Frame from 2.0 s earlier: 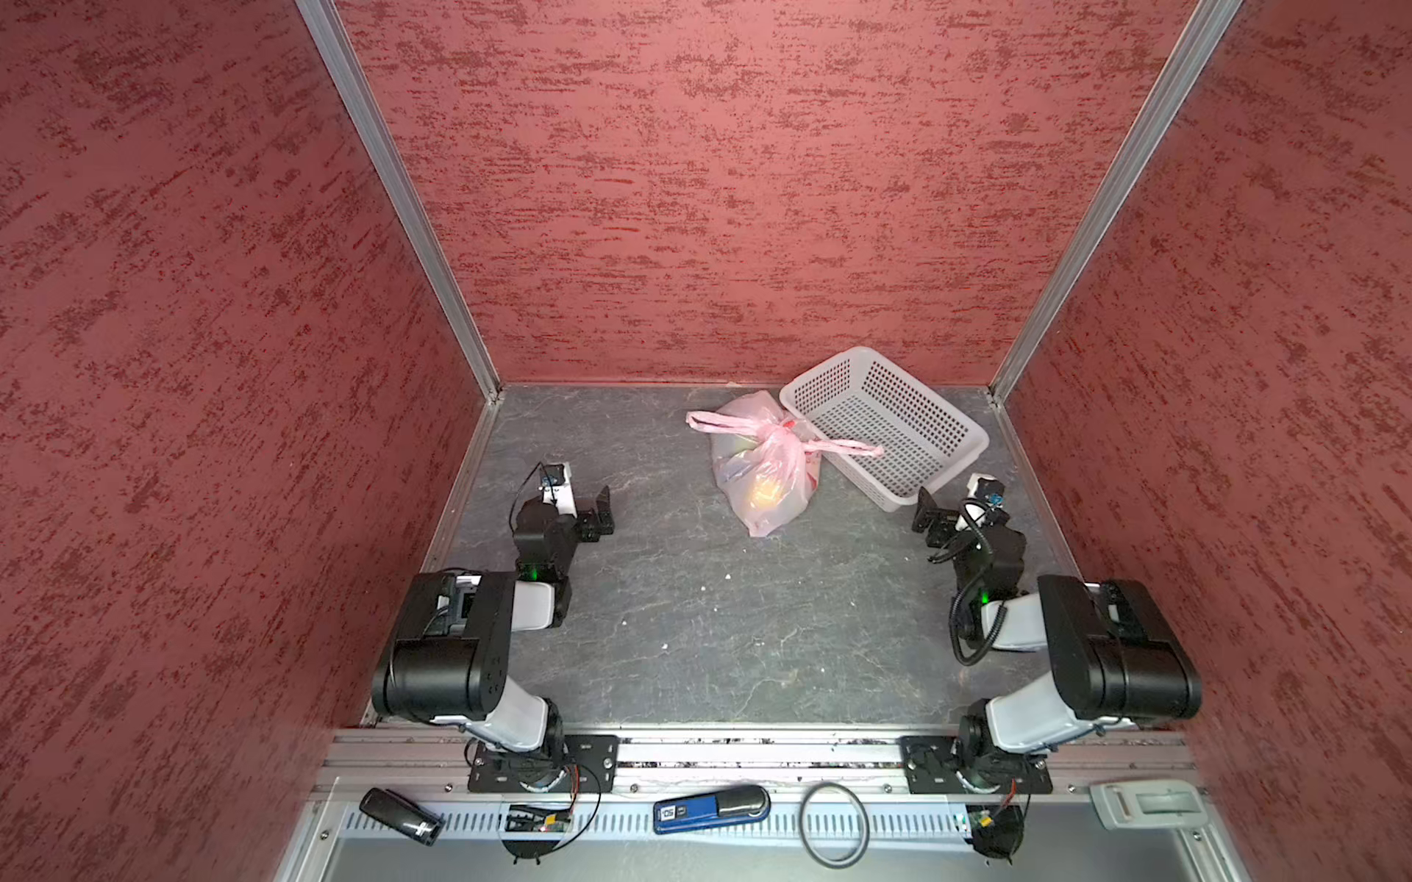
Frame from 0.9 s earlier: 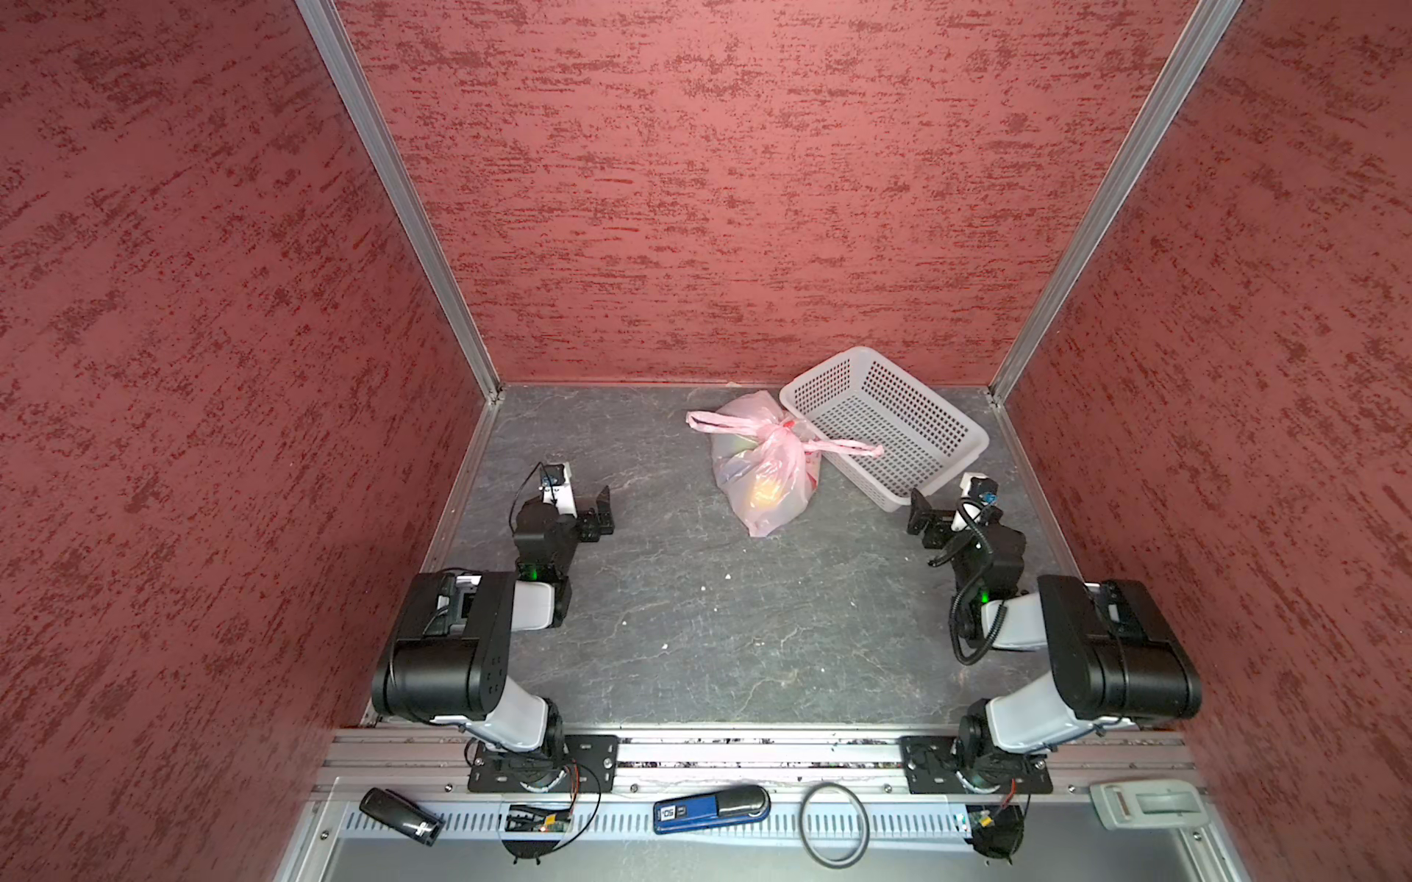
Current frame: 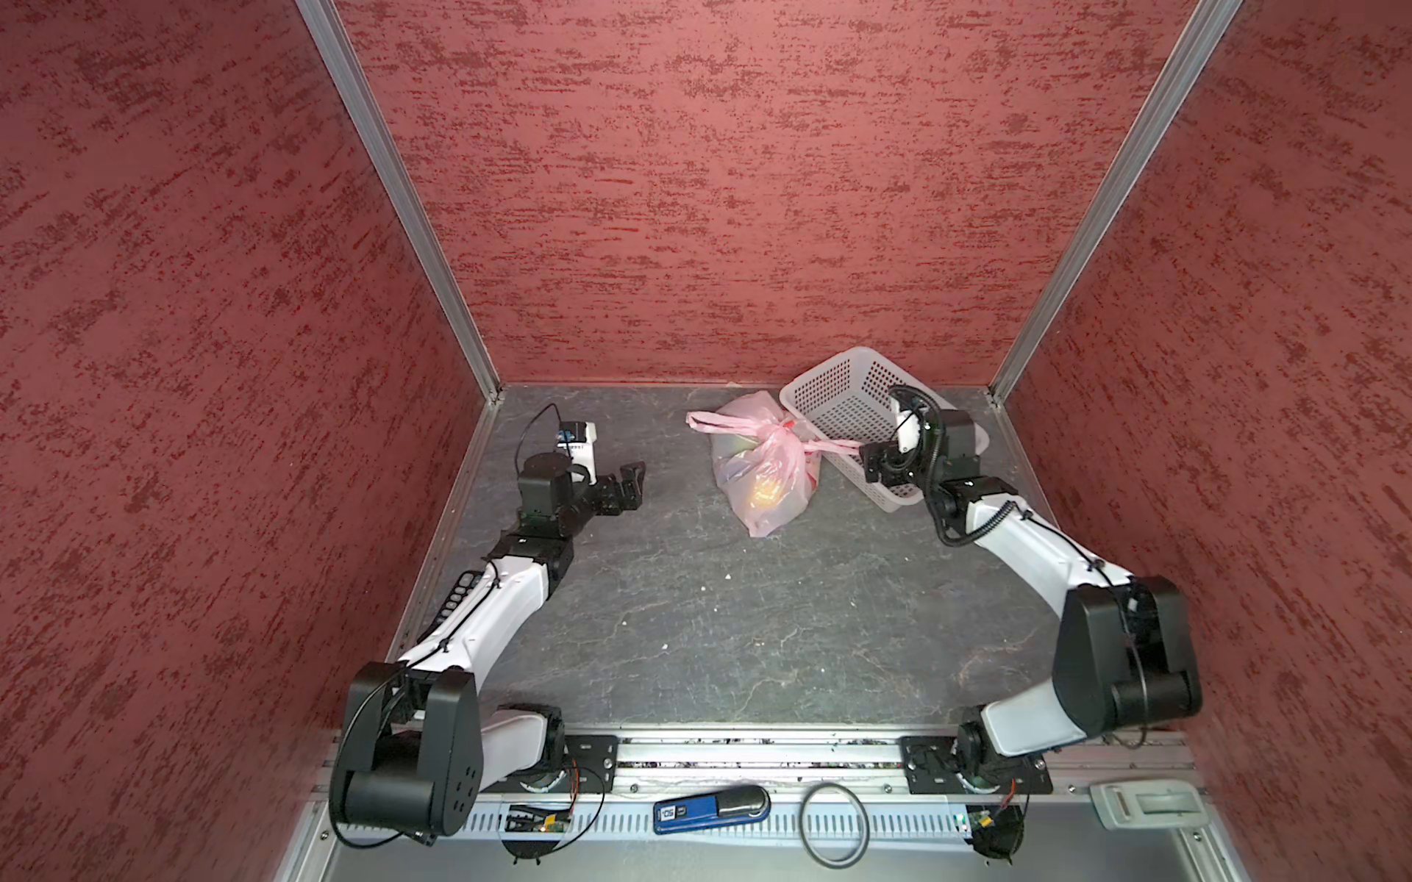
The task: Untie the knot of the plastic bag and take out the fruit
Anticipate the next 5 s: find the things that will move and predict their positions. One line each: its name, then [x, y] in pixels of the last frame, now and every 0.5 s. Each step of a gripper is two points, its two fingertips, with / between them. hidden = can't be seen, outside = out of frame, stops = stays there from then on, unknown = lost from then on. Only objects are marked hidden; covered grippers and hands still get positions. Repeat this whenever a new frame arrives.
pink plastic bag: [766, 463] [766, 463] [766, 463] [766, 463] [766, 463] [766, 463] [766, 463] [766, 463] [766, 463] [766, 463] [764, 498]
white perforated basket: [883, 426] [883, 426] [889, 428] [938, 444] [957, 450] stops
yellow fruit: [766, 492] [766, 492] [766, 492] [766, 492] [766, 492] [766, 492] [766, 492] [766, 492] [766, 492] [766, 492] [775, 528]
robot's left gripper: [594, 466]/[643, 466] [603, 475]/[652, 475] [605, 476]/[653, 475] [613, 483]/[660, 482] stops
robot's right gripper: [864, 449]/[910, 441] [853, 479]/[890, 471] [864, 487]/[882, 483] [887, 491]/[896, 490] [883, 471]/[907, 472] [797, 465]/[824, 463] [750, 449]/[771, 449] [756, 466]/[780, 463] [767, 462]/[801, 459] [764, 460]/[795, 458] [762, 478]/[763, 478]

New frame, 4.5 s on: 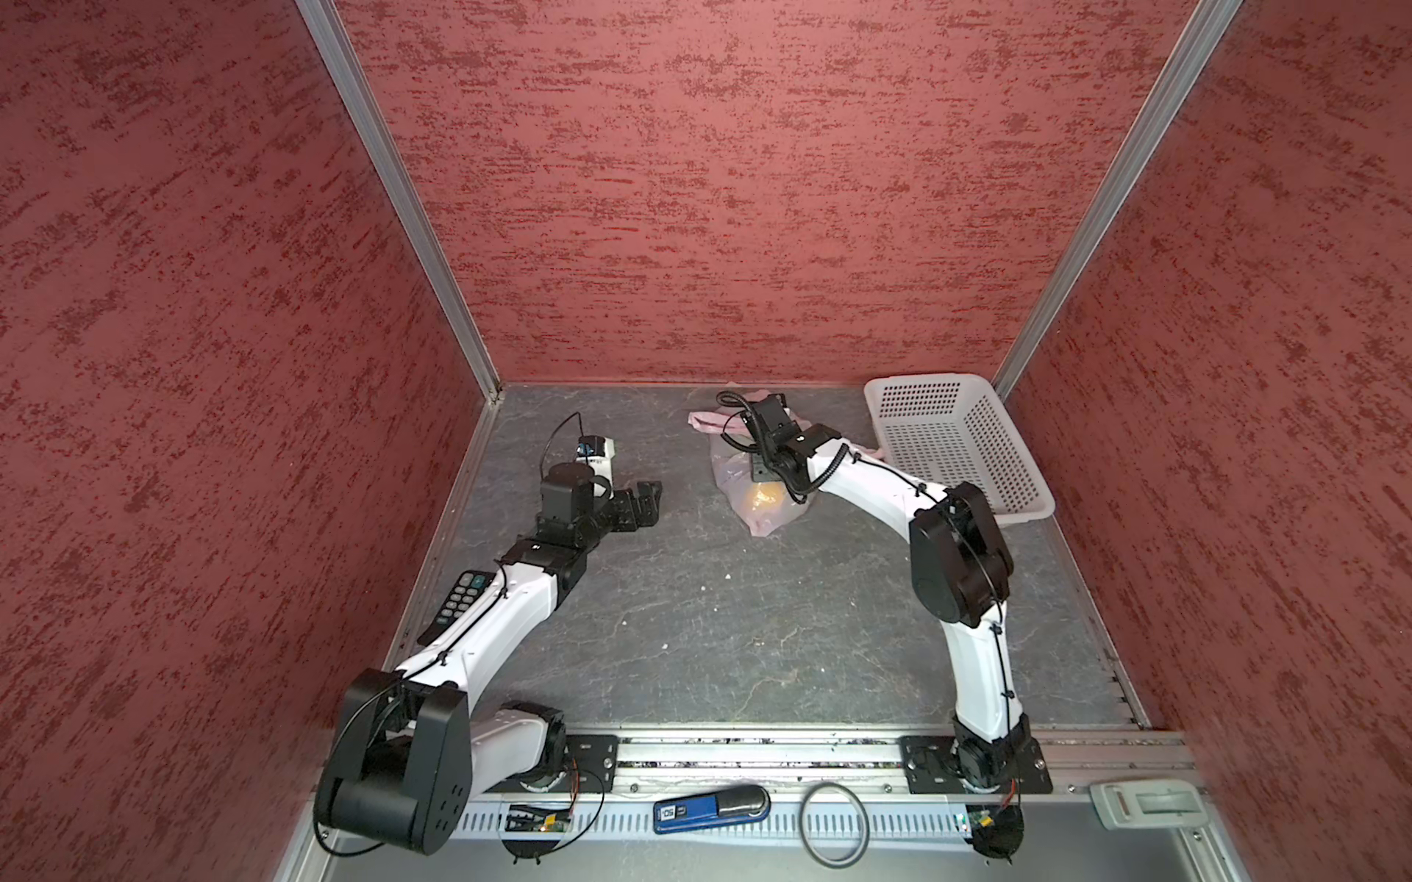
pink plastic bag: [766, 463] [764, 498] [762, 533] [779, 539] [786, 525] [788, 525] [787, 525] [779, 528] [769, 533] stops
yellow fruit: [766, 492] [775, 528] [784, 563] [812, 568] [826, 546] [829, 545] [829, 545] [824, 544] [817, 542] stops
robot's left gripper: [612, 488]/[660, 486] [610, 490]/[659, 489] [607, 481]/[658, 480] [682, 466]/[728, 482] [725, 473]/[763, 493] [752, 473]/[779, 491] [765, 489]/[767, 491] [753, 502]/[754, 503] [743, 511]/[744, 511] [731, 503]/[732, 504] [666, 506]/[666, 506]
robot's right gripper: [764, 460]/[795, 458] [762, 478]/[763, 478] [768, 546]/[769, 546] [817, 532]/[817, 532] [826, 501]/[826, 501] [822, 503]/[822, 503] [819, 501]/[819, 501] [814, 495]/[847, 479] [784, 511]/[808, 496] [787, 497]/[787, 496] [851, 509]/[851, 509]

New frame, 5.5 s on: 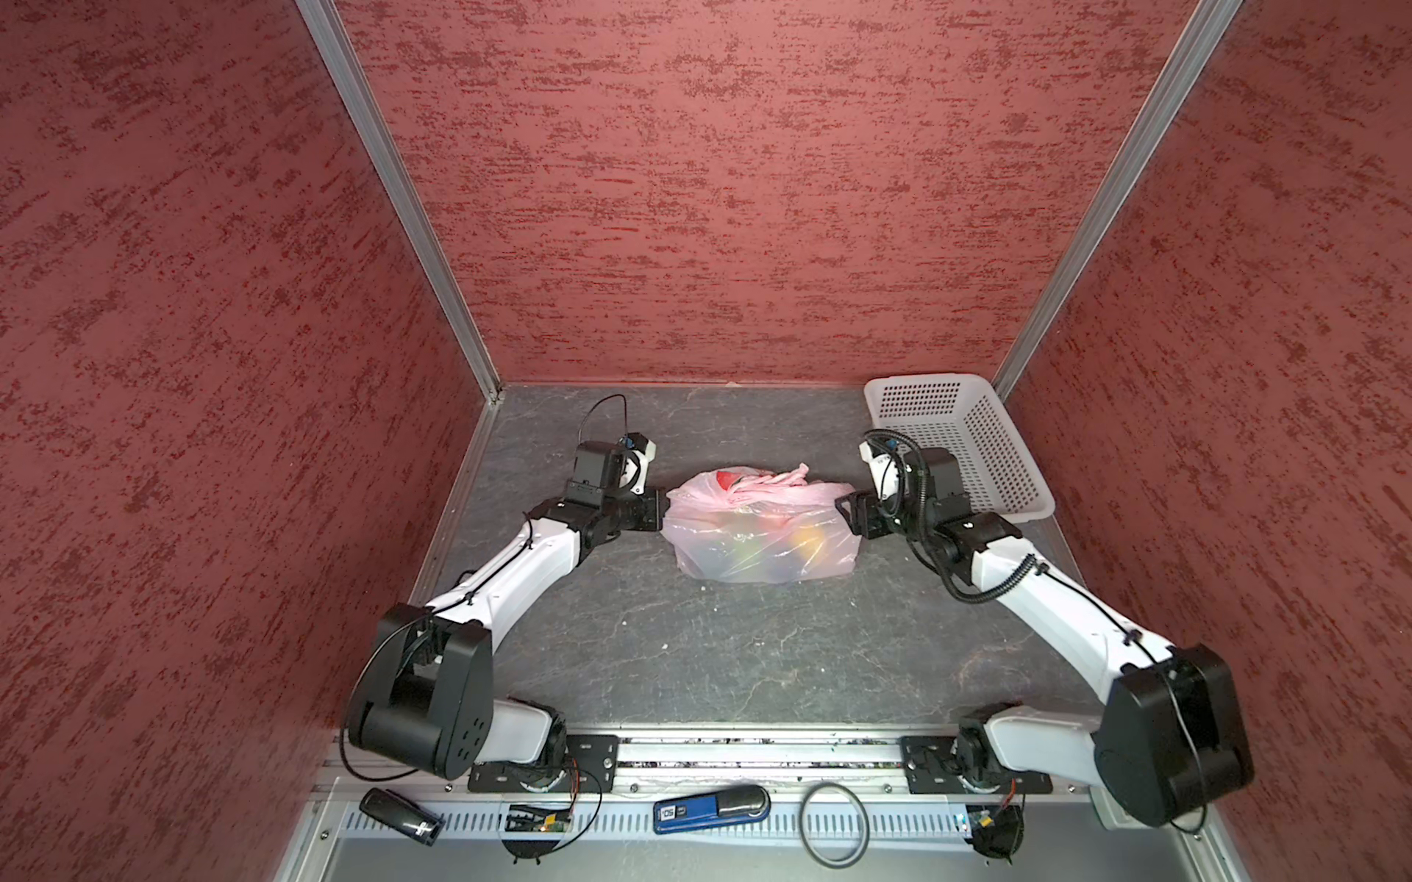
robot's left gripper: [668, 503]/[669, 503] [674, 496]/[675, 496] [671, 496]/[671, 496] [651, 501]/[664, 502] [684, 462]/[735, 480] [698, 469]/[749, 487] [675, 465]/[721, 482] [677, 471]/[678, 471] [688, 462]/[689, 462] [703, 456]/[704, 456] [709, 452]/[710, 452]
robot's right gripper: [834, 503]/[863, 495] [786, 508]/[819, 480] [813, 474]/[814, 473] [840, 472]/[841, 472] [819, 475]/[819, 475] [820, 470]/[820, 470] [827, 475]/[828, 475] [828, 477]/[829, 477] [812, 494]/[842, 477] [785, 430]/[824, 398] [743, 476]/[773, 438]

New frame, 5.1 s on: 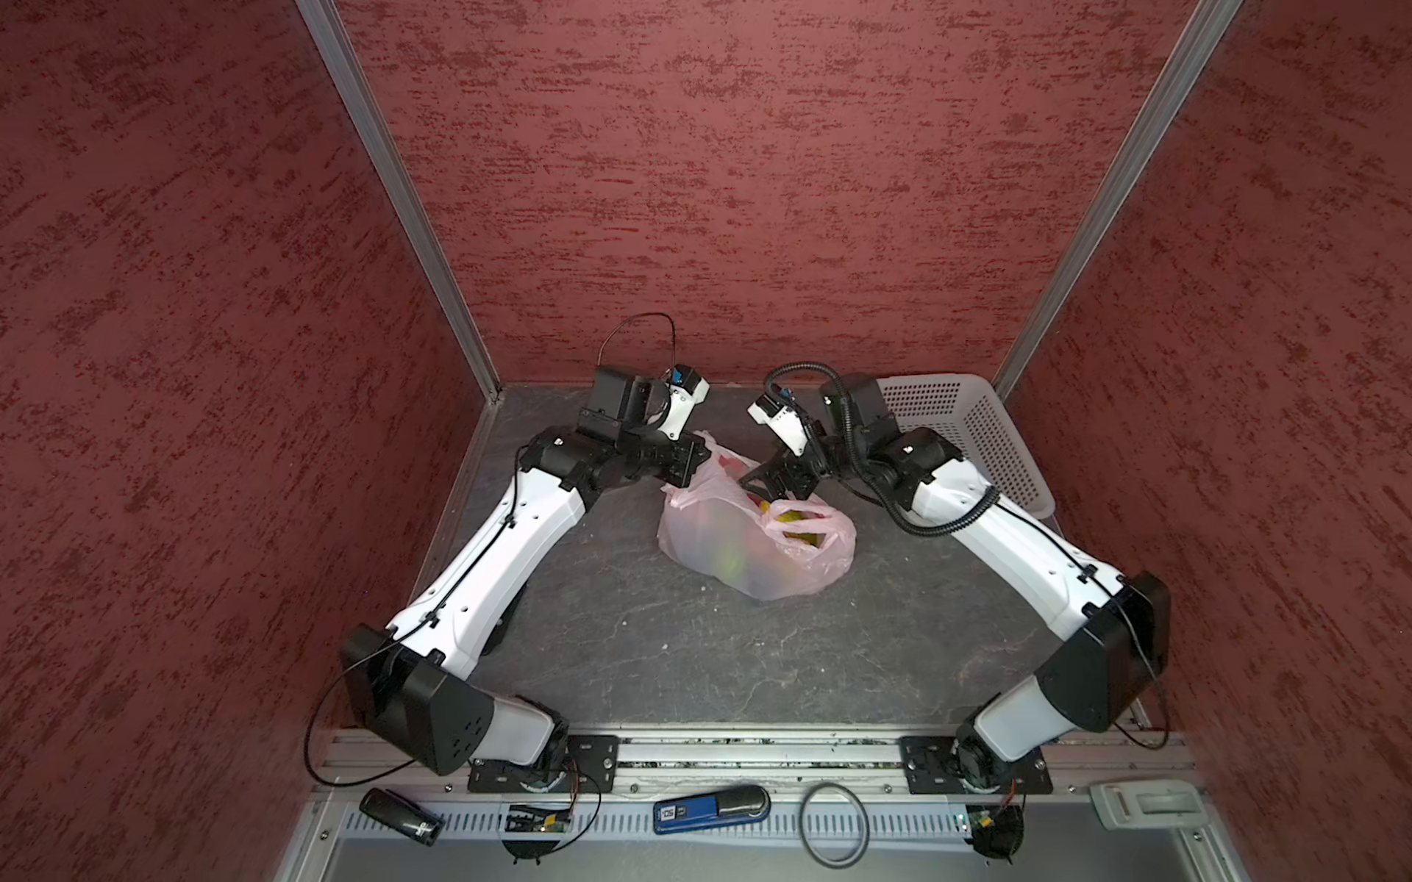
pink plastic bag: [755, 529] [752, 531] [768, 531] [770, 531] [770, 534] [770, 536] [770, 538] [769, 549] [767, 563] stops
bumpy green fruit: [728, 567] [721, 567] [737, 569] [737, 569] [738, 569] [740, 569] [741, 569] [746, 571] hidden [753, 575] [755, 580]
smooth green fruit: hidden hidden [761, 523] [761, 520] [758, 521] [755, 522] [752, 523] [752, 528] [748, 537] [747, 553] [746, 556]
robot's left gripper: [709, 452]/[710, 452] [704, 475]/[705, 475] [657, 475]/[708, 492] [679, 475]/[732, 485] [662, 482]/[682, 483] [687, 508]/[687, 509] [697, 515]/[698, 515] [707, 521]/[708, 521] [697, 548]/[698, 548] [703, 571]/[704, 571] [706, 573]/[707, 573]
robot's right gripper: [744, 481]/[773, 444] [784, 463]/[785, 463] [797, 443]/[798, 443] [794, 444]/[794, 444] [798, 448]/[798, 448] [794, 450]/[794, 450] [778, 451]/[819, 426] [744, 493]/[775, 473] [771, 563]/[807, 557] [806, 553]/[852, 549] [732, 553]/[773, 551]

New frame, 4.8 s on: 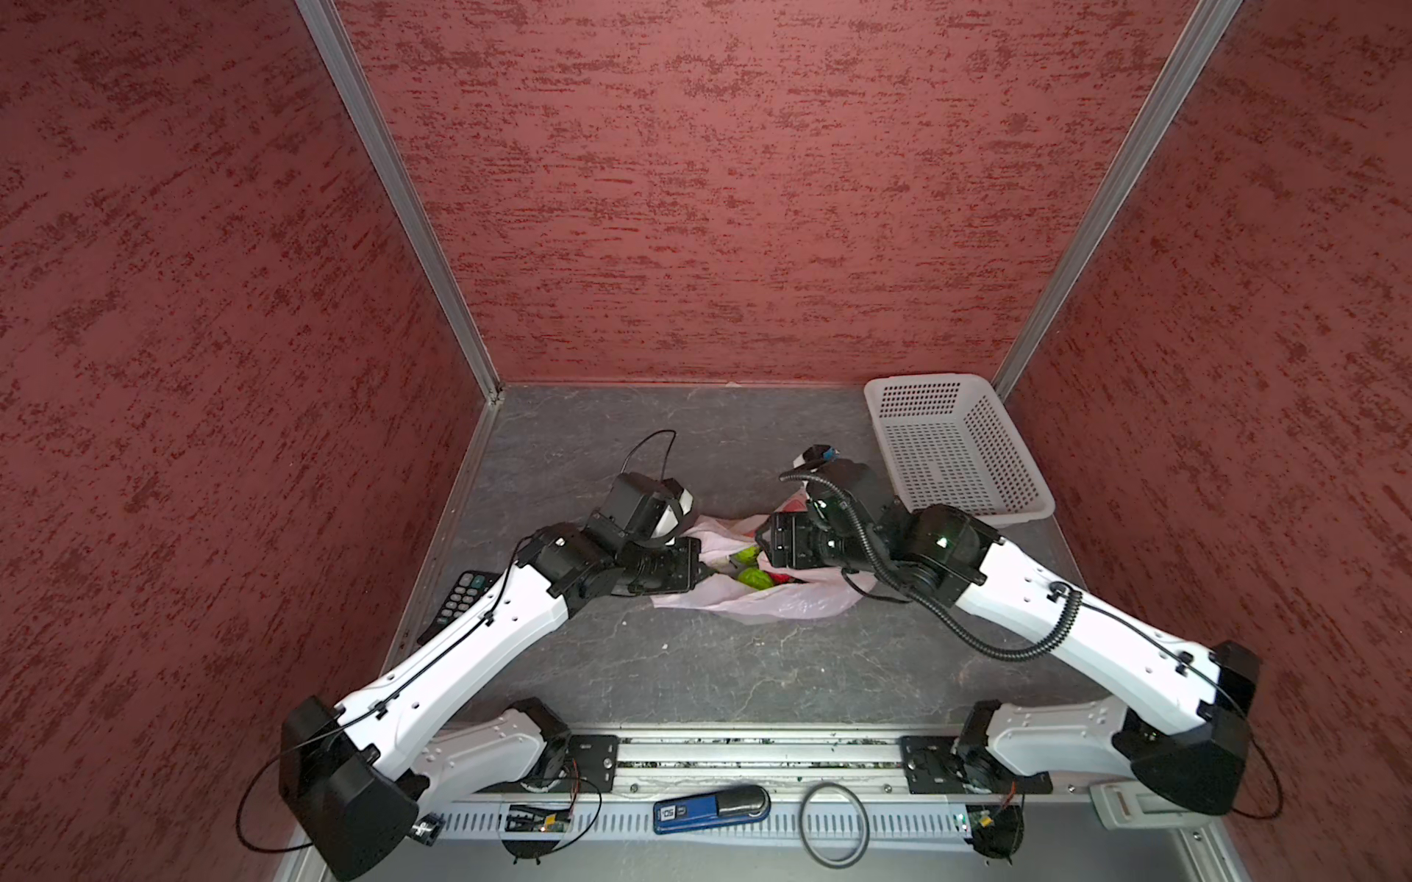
robot's left gripper: [707, 573]/[707, 573] [704, 575]/[705, 575] [710, 603]/[711, 603] [677, 566]/[733, 571] [699, 555]/[755, 571] [689, 592]/[743, 616] [704, 574]/[757, 608] [697, 533]/[753, 558] [708, 536]/[759, 556] [710, 565]/[736, 576] [708, 549]/[709, 549]
robot's right gripper: [756, 536]/[800, 534] [737, 562]/[773, 561] [773, 491]/[815, 499] [763, 506]/[805, 509] [761, 508]/[802, 510] [755, 502]/[796, 504] [741, 500]/[780, 502] [744, 506]/[783, 510] [747, 510]/[785, 514] [749, 509]/[788, 513] [745, 528]/[784, 531]

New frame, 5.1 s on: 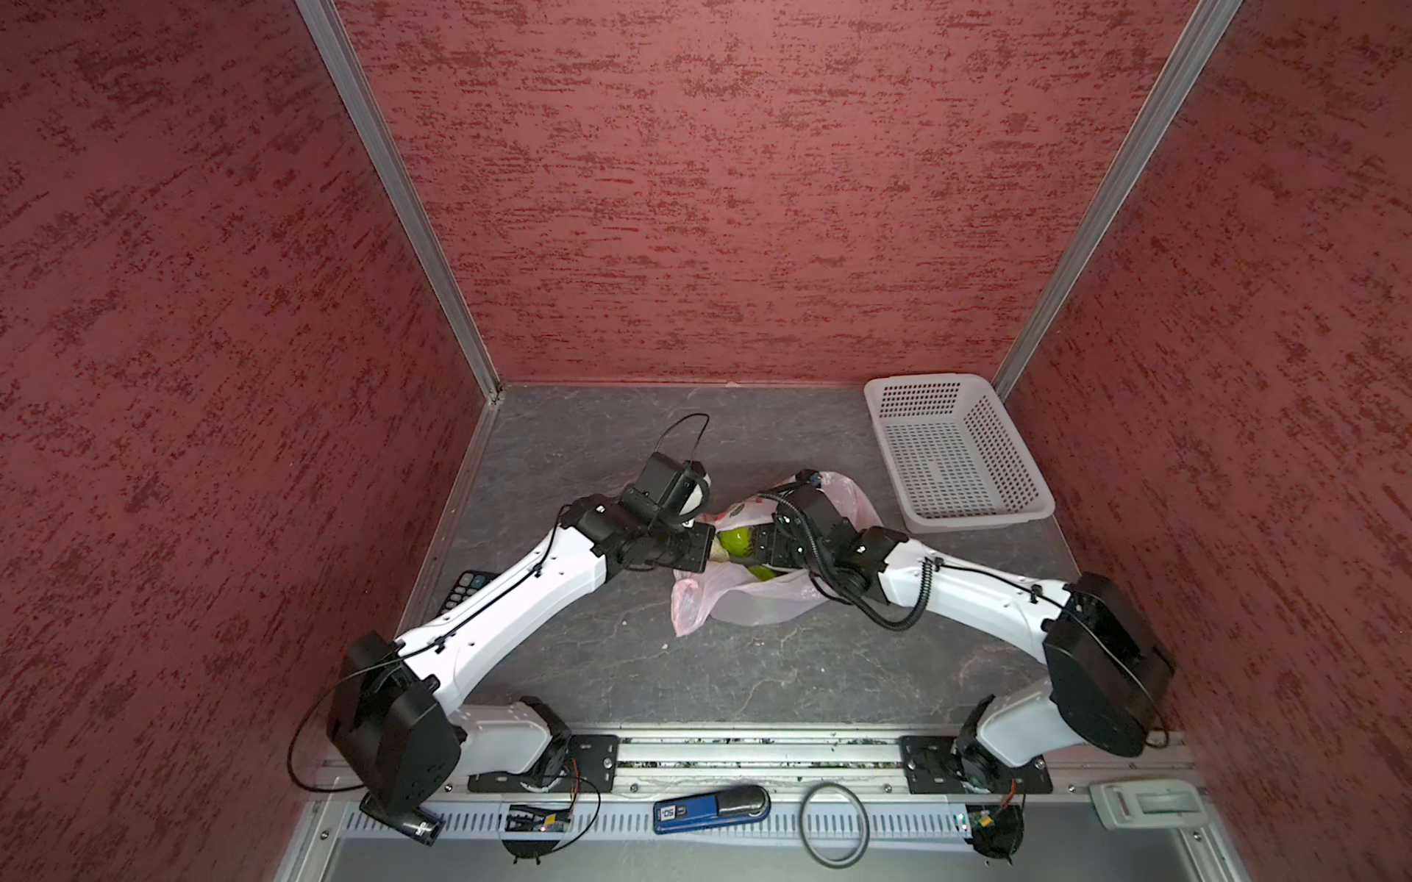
pink plastic bag: [772, 558] [779, 573] [788, 576] [787, 585] [785, 587] [786, 586] [794, 573] stops
bumpy green fruit: [763, 576] [781, 584] [779, 587] hidden hidden [777, 604] hidden hidden [775, 606] stops
smooth green fruit: [737, 540] [759, 553] [757, 553] [758, 552] [763, 556] hidden [759, 549] stops
robot's left gripper: [703, 550]/[705, 550] [699, 571]/[700, 571] [714, 568]/[715, 568] [720, 574]/[721, 574] [716, 591]/[717, 591] [716, 590]/[717, 590] [723, 551]/[724, 551] [731, 556]/[732, 556] [732, 564]/[733, 564] stops
robot's right gripper: [755, 535]/[799, 540] [833, 555]/[882, 567] [767, 571]/[813, 571] [752, 636]/[800, 631] [743, 591]/[790, 597] [758, 582]/[804, 591] [759, 618]/[807, 618] [748, 616]/[800, 610] [749, 564]/[798, 558] [758, 555]/[809, 552] [772, 568]/[823, 557]

